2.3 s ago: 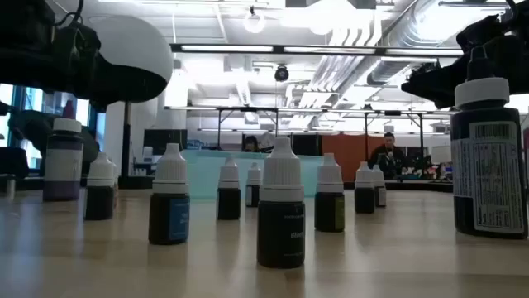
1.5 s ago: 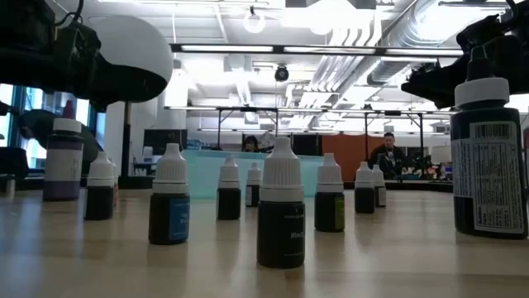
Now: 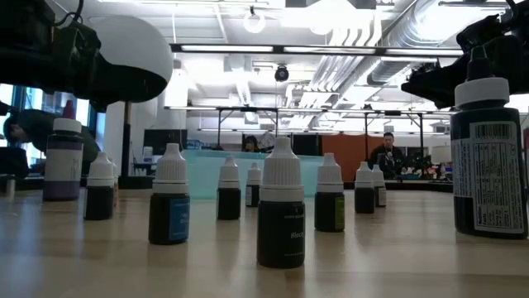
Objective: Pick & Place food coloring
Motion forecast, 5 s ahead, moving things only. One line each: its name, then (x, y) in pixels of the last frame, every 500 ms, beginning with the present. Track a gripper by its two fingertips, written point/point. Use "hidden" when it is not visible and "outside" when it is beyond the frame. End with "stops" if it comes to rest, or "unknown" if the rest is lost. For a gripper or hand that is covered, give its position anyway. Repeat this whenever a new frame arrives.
robot's left gripper: (147, 89)/(144, 82) (147, 89)/(144, 82) (147, 89)/(144, 82) (147, 89)/(144, 82) (147, 89)/(144, 82) (147, 87)/(145, 77) (148, 77)/(145, 65) (148, 58)/(145, 45) stops
robot's right gripper: (410, 84)/(402, 89) (410, 84)/(402, 89) (410, 84)/(402, 89) (410, 84)/(402, 89) (410, 84)/(402, 89) (409, 78)/(402, 84) (437, 23)/(418, 38) outside/(522, 28) outside/(498, 80) outside/(499, 102) (522, 92)/(510, 95)

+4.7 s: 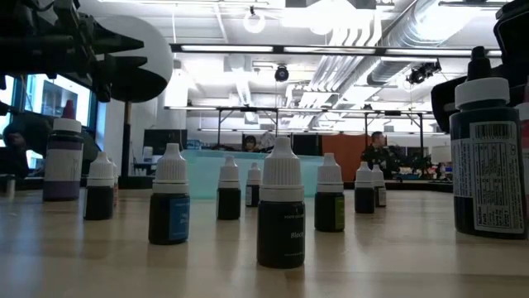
large red food coloring bottle: (526, 142) hidden (339, 53) (290, 122) (271, 152) (270, 157) (270, 162) stops
large purple food coloring bottle: (64, 156) (64, 156) (64, 156) (64, 156) (64, 156) (64, 156) (64, 156) (61, 155) (59, 155) (62, 150) (106, 101)
robot's left gripper: (148, 59)/(145, 46) (149, 68)/(147, 55) (148, 73)/(148, 61) (148, 73)/(148, 61) (148, 83)/(148, 72) (149, 75)/(148, 65) (133, 71)/(121, 59) (109, 70)/(89, 54) (94, 112)/(69, 102) (94, 118)/(84, 116) (143, 51)/(142, 51)
robot's right gripper: outside/(506, 100) (470, 74)/(462, 76) (344, 16)/(344, 17) (283, 98)/(284, 98) (257, 139)/(260, 139) (257, 127)/(262, 127) (277, 59)/(279, 61) (280, 51)/(280, 54) stops

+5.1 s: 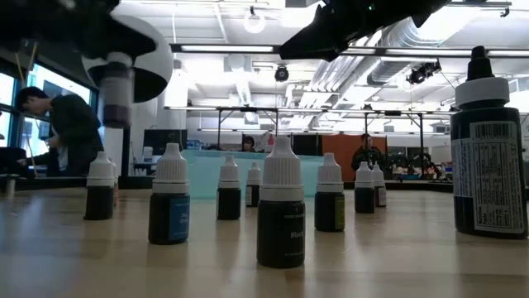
large purple food coloring bottle: (118, 86) (226, 104) (240, 138) (237, 153) (235, 162) (231, 162) stops
large black food coloring bottle: (488, 151) (488, 151) (488, 151) (488, 151) (488, 151) (488, 151) (488, 151) (488, 151) (457, 137) (418, 119) (379, 101)
robot's left gripper: (158, 47)/(158, 46) (262, 78)/(262, 78) (262, 115)/(263, 115) (257, 127)/(258, 127) (259, 139)/(261, 139) (261, 130)/(267, 128) (241, 65)/(244, 59) (228, 60)/(227, 51) stops
robot's right gripper: (280, 51)/(281, 55) (280, 50)/(281, 54) (308, 27)/(308, 32) (310, 20)/(310, 25) (310, 20)/(310, 25) (310, 19)/(310, 25) (383, 23)/(367, 36) (476, 10)/(434, 39) (474, 56)/(438, 76) (465, 88)/(437, 100) (396, 70)/(391, 73)

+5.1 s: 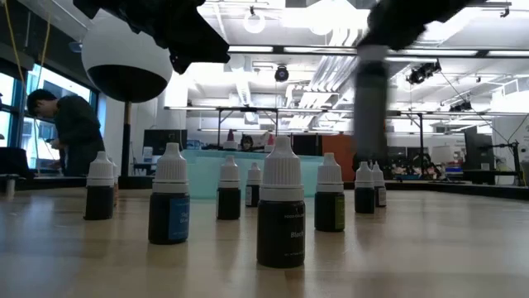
large black food coloring bottle: (371, 98) (312, 130) hidden hidden hidden hidden hidden hidden hidden hidden hidden
large blue food coloring bottle: hidden hidden hidden hidden hidden hidden hidden hidden (132, 92) (193, 143) (199, 161)
robot's left gripper: (228, 58)/(228, 49) (229, 60)/(229, 51) (229, 60)/(229, 51) (224, 40)/(220, 30) (85, 22)/outside outside outside outside (157, 38)/(156, 37) (190, 123)/(191, 123) (201, 138)/(202, 138)
robot's right gripper: (359, 47)/(356, 50) (291, 79)/(292, 79) (281, 139)/(283, 139) (279, 135)/(284, 135) (292, 84)/(295, 87) stops

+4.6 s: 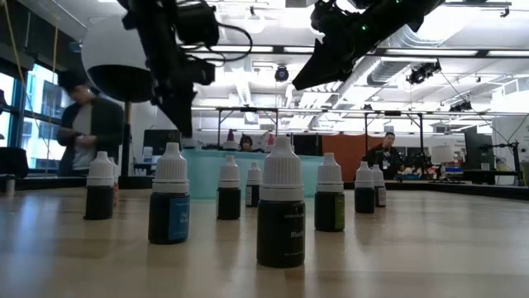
large blue food coloring bottle: (191, 158) (201, 162) (207, 162) stops
small dark bottle with pale label: (254, 185) (254, 185) (254, 185) (254, 185) (260, 159) (266, 132) hidden hidden hidden hidden hidden
robot's left gripper: (190, 135)/(190, 134) (198, 139)/(200, 139) (213, 106)/(217, 105) (217, 95)/(221, 93) (215, 96)/(219, 94) (215, 96)/(219, 94) (221, 93)/(225, 90) (221, 93)/(225, 90) (220, 93)/(224, 90) (223, 90)/(226, 85) (195, 61)/(194, 53)
robot's right gripper: (293, 84)/(296, 87) (293, 83)/(295, 87) (275, 114)/(273, 120) (255, 159)/(255, 162) (248, 171)/(249, 172) (257, 81)/(258, 82) (258, 144)/(260, 145) (258, 162)/(262, 162) (249, 112)/(252, 116) (349, 98)/(342, 104) (373, 157)/(367, 159)

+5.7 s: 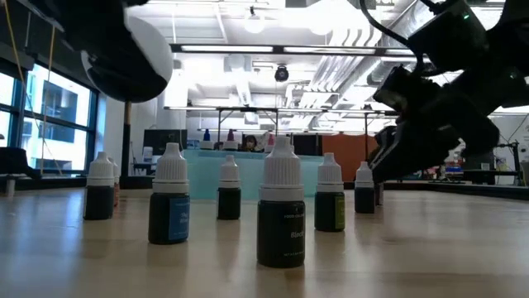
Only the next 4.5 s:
small dark bottle with pink label: (375, 185) (303, 99) hidden hidden hidden hidden hidden hidden hidden hidden
small orange food coloring bottle: (110, 184) (110, 184) (110, 184) (110, 184) (111, 183) (112, 183) (117, 179) (152, 165) (202, 159) hidden
robot's left gripper: (158, 83)/(157, 76) (163, 82)/(163, 74) (155, 95)/(154, 86) (153, 103)/(151, 95) (107, 128)/(94, 122) (117, 156)/(109, 156) (122, 175)/(116, 175) (191, 115)/(190, 114) (215, 136)/(218, 136) (206, 173)/(209, 174)
robot's right gripper: (364, 182)/(361, 182) (282, 84)/(284, 85) (259, 159)/(262, 159) (248, 161)/(254, 161) (243, 92)/(247, 95) (254, 69)/(256, 74) (263, 64)/(265, 70) (309, 68)/(309, 71) (341, 53)/(339, 59) (357, 124)/(353, 125)

